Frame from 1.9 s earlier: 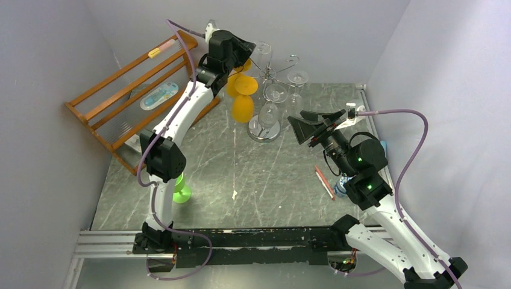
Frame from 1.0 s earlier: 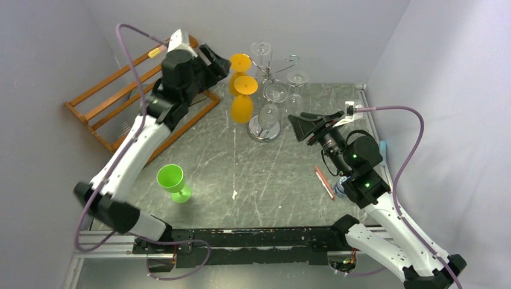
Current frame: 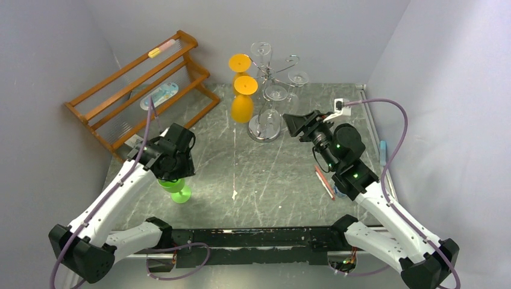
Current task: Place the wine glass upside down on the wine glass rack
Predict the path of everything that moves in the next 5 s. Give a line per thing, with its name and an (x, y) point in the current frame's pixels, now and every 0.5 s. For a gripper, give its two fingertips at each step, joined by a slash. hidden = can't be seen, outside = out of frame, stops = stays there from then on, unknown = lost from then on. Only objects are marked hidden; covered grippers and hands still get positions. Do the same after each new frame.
green wine glass: (174, 183) (199, 169) (228, 156) (258, 151) (275, 149) (276, 150) (278, 152) (282, 151) (283, 149) (281, 148) (278, 148)
robot's left gripper: (174, 178)/(190, 175) (194, 172)/(195, 172) (233, 152)/(234, 152) (265, 149)/(266, 149) (276, 154)/(276, 154) (277, 157)/(278, 157) (261, 153)/(274, 162) (262, 134)/(279, 137) (274, 139)/(288, 135) (278, 135)/(283, 130) (283, 130)/(283, 130)
robot's right gripper: (285, 114)/(295, 115) (288, 114)/(298, 116) (285, 127)/(292, 133) (284, 150)/(287, 162) (283, 147)/(282, 157) (283, 151)/(283, 151) (288, 147)/(288, 147) (290, 136)/(290, 136) (286, 136)/(286, 136) (282, 138)/(282, 138) (278, 143)/(284, 137)

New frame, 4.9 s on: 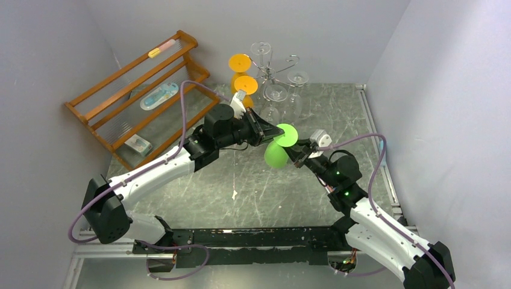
green wine glass: (279, 148) (274, 146) (269, 144) (266, 142) (276, 142) (302, 143) (317, 124) (318, 88) (312, 67) (310, 61) (304, 52)
robot's left gripper: (282, 131)/(282, 131) (278, 130)/(278, 130) (272, 132)/(272, 131) (269, 130)/(269, 130) (267, 132)/(268, 131) (250, 135)/(262, 131) (235, 129)/(251, 123) (227, 120)/(244, 115) (220, 112)/(238, 108) stops
robot's right gripper: (281, 139)/(281, 139) (278, 155)/(289, 143) (282, 132)/(294, 133) (275, 136)/(280, 136) (274, 132)/(274, 132) (299, 133)/(299, 133) (327, 115)/(327, 115) (329, 67)/(329, 67) (307, 50)/(307, 50) (305, 48)/(305, 48) (302, 34)/(302, 34)

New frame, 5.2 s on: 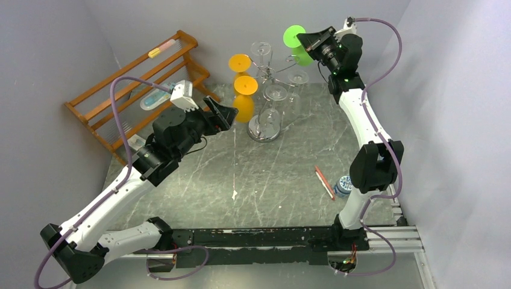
green wine glass: (300, 48) (291, 55) (285, 66) (291, 68) (297, 69) (301, 70) (298, 72) (295, 75) stops
robot's left gripper: (217, 113)/(235, 109) (216, 114)/(235, 109) (216, 114)/(235, 110) (216, 114)/(234, 110) (216, 115)/(234, 110) (214, 116)/(232, 111) (212, 116)/(231, 112) (206, 112)/(227, 108) (176, 106)/(203, 103) (150, 119)/(180, 118) (134, 125)/(165, 124)
robot's right gripper: (298, 35)/(298, 35) (289, 42)/(289, 42) (283, 52)/(283, 52) (289, 56)/(289, 56) (299, 51)/(299, 51) (295, 54)/(295, 54) (294, 49)/(299, 55) (304, 49)/(313, 57) (325, 92)/(345, 104) (358, 125)/(382, 138) (372, 129)/(400, 142)

